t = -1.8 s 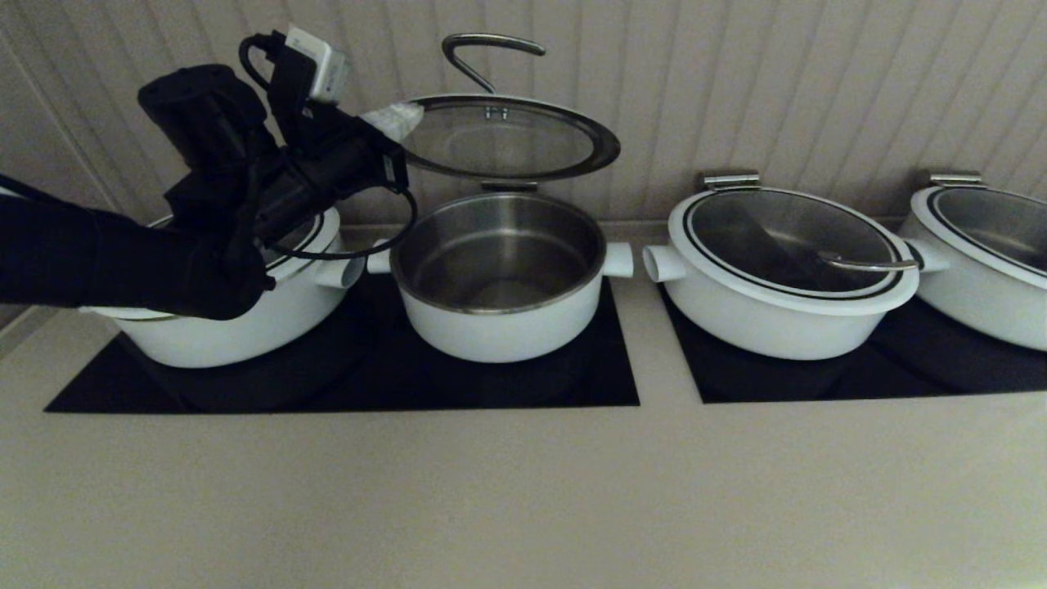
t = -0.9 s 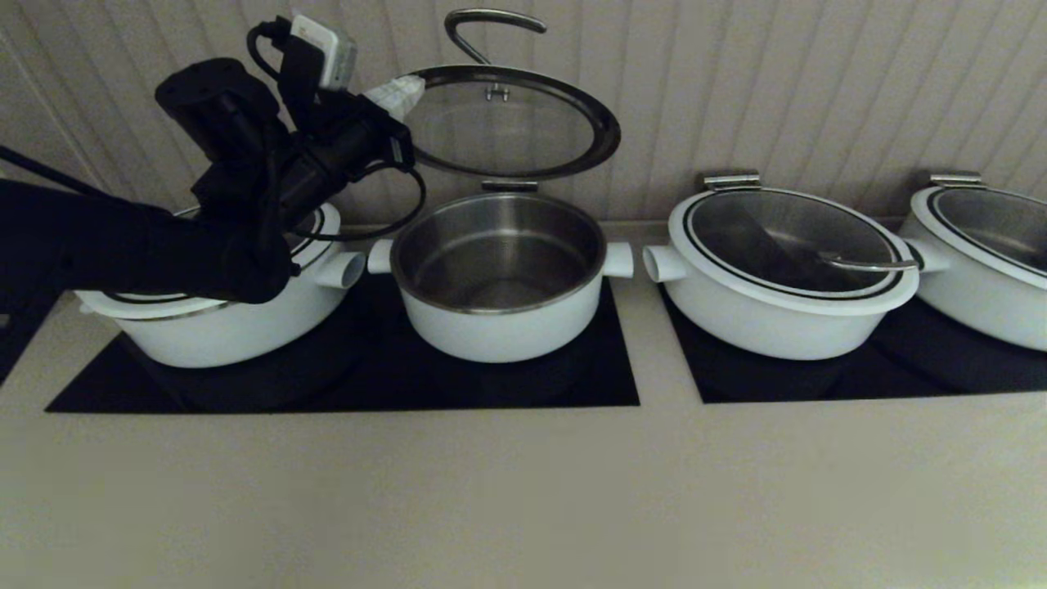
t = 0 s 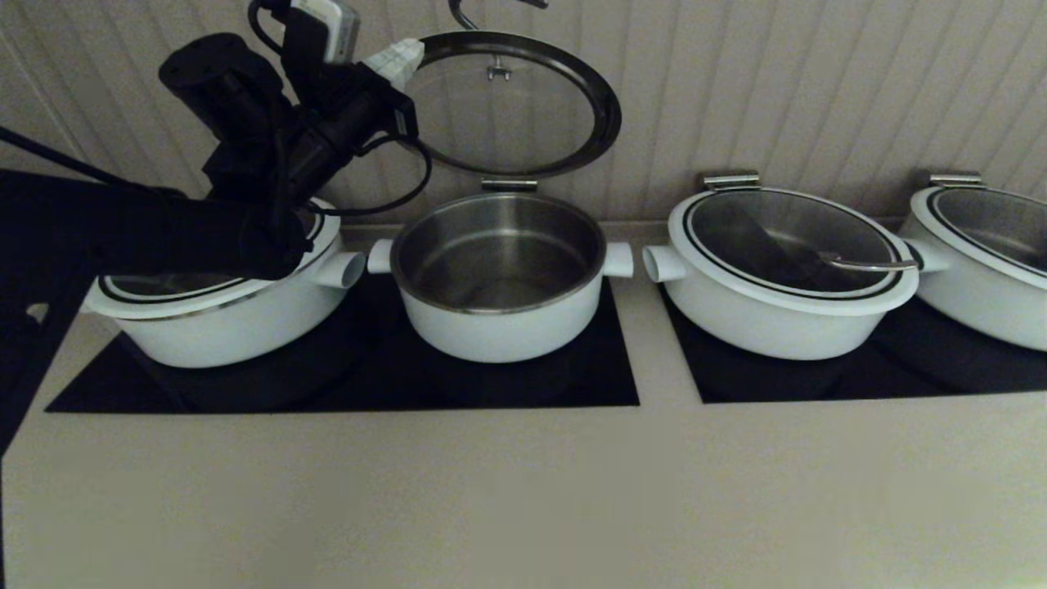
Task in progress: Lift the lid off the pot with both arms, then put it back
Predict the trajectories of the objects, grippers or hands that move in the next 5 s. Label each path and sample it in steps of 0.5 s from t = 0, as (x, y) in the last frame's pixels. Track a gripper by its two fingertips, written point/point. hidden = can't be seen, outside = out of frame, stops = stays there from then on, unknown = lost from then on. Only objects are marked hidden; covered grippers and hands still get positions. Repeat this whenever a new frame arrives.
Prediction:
robot's left gripper: (413, 35)/(416, 37) (408, 44)/(411, 45) (404, 67)/(407, 68) (404, 87)/(406, 88) (399, 115)/(402, 117) (396, 136)/(399, 137) (391, 142)/(393, 143) (360, 97)/(363, 98) (356, 18)/(358, 19) outside (395, 16)/(398, 17)

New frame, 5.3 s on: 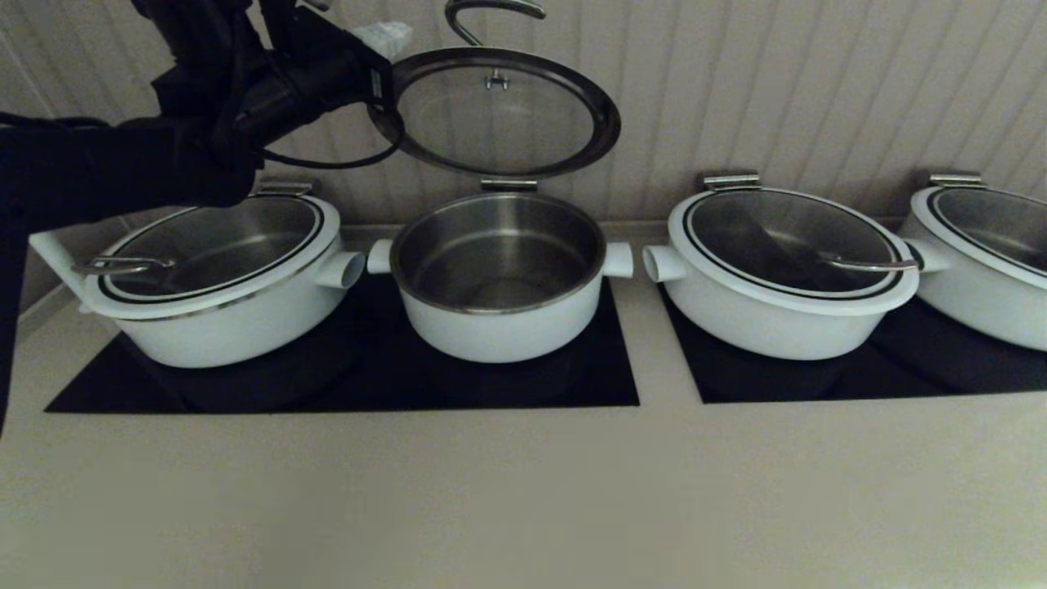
glass pot lid with white rim and metal handle: (494, 111) (494, 112) (494, 120) (494, 131) (494, 143) (494, 145) (493, 153) (492, 161) stops
robot's left gripper: (405, 20)/(408, 22) (412, 27)/(414, 29) (422, 42)/(424, 44) (428, 62)/(431, 63) (430, 87)/(432, 88) (426, 97)/(428, 99) (429, 118)/(431, 119) (431, 134)/(433, 135) (431, 154)/(433, 155) (428, 167)/(431, 168) (430, 174)/(432, 175)

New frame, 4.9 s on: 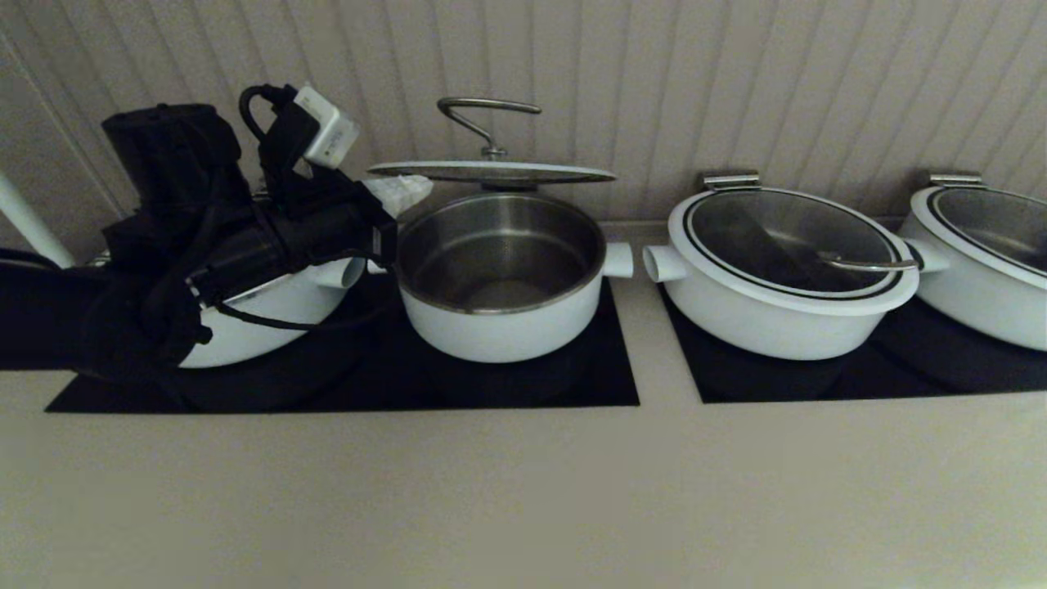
glass pot lid with white rim and metal handle: (492, 169) (492, 172) (492, 173) (493, 176) (494, 186) (496, 196) (496, 205) (497, 218) (497, 225) (497, 230) (497, 236)
robot's left gripper: (430, 176)/(432, 177) (427, 148)/(429, 150) (433, 134)/(435, 136) (444, 144)/(446, 146) (447, 155)/(449, 156) (448, 177)/(450, 179) (448, 193)/(450, 194) (449, 212)/(451, 213) (451, 221)/(452, 223) (445, 232)/(446, 233) (443, 242)/(445, 244)

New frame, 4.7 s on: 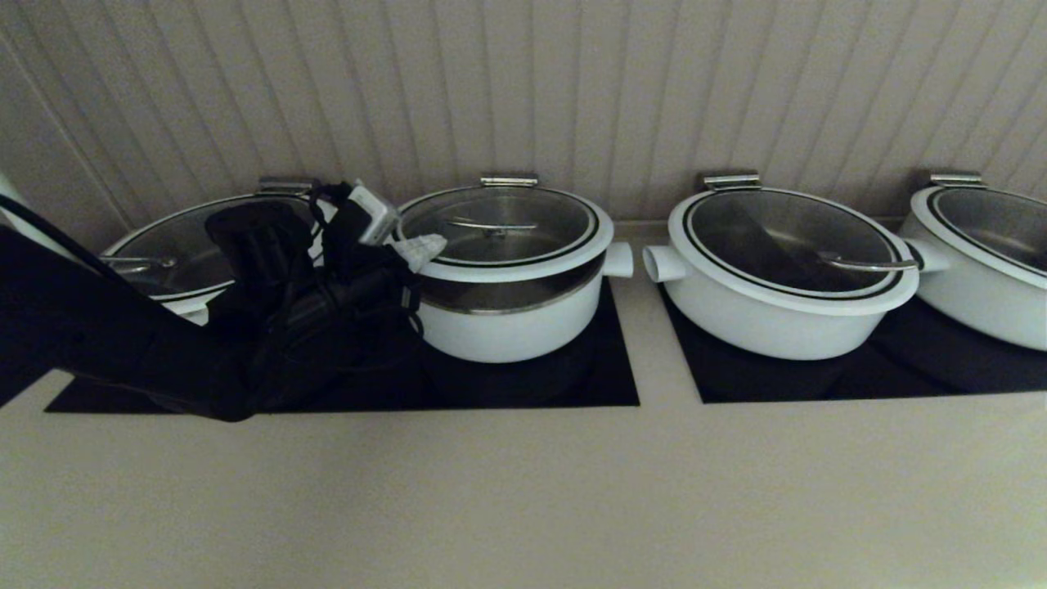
robot's left gripper: (443, 235)/(445, 237) (443, 248)/(445, 249) (443, 263)/(445, 265) (444, 272)/(446, 273) (444, 280)/(446, 281) (433, 283)/(435, 284) (409, 282)/(411, 283) (365, 263)/(367, 265) (256, 260)/(259, 261) (120, 367)/(125, 368) (52, 580)/(58, 580)

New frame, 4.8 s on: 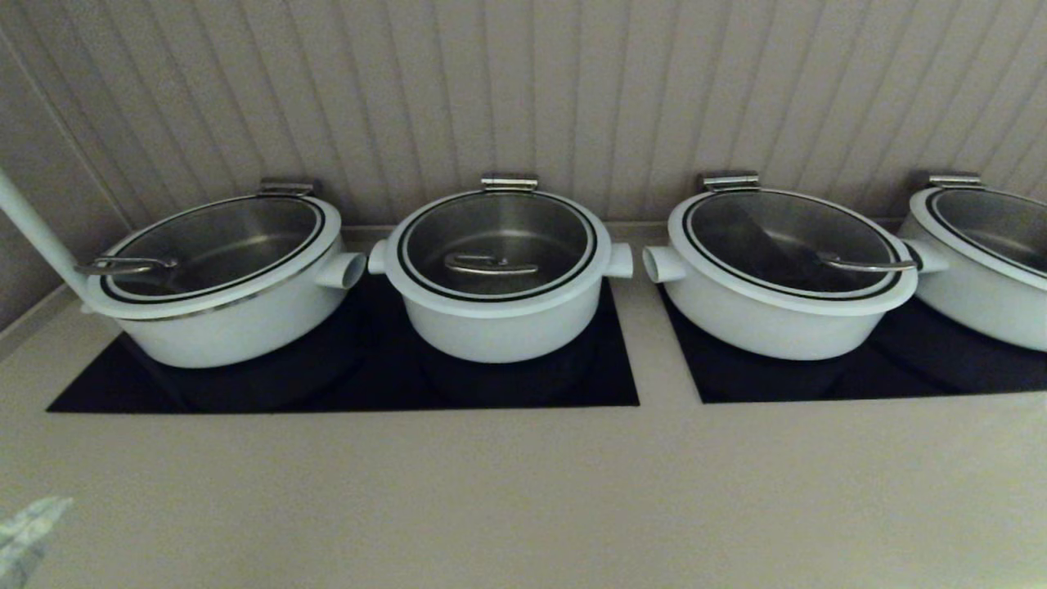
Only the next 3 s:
robot's left gripper: (50, 499)/(55, 500) outside outside outside stops

